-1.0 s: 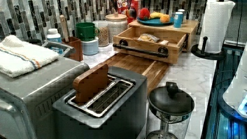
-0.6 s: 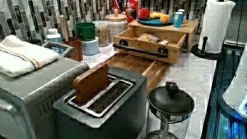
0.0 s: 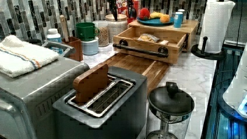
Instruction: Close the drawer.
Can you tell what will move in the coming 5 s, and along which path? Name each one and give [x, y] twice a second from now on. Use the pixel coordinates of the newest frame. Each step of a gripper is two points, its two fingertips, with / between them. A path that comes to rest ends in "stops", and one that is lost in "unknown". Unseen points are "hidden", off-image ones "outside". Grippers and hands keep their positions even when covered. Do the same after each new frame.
wooden drawer with black handle: [151, 44] [151, 44] [151, 44] [151, 44] [151, 44] [152, 42] [154, 40] [158, 38] [161, 35] stops
black robot gripper: [116, 21]/[131, 17] [119, 37]/[133, 33] [123, 53]/[130, 50] [124, 54]/[126, 53] [134, 62]/[135, 61] [139, 54]/[141, 54] [141, 50]/[143, 50] [146, 48]/[147, 47] [147, 43]/[149, 43] stops

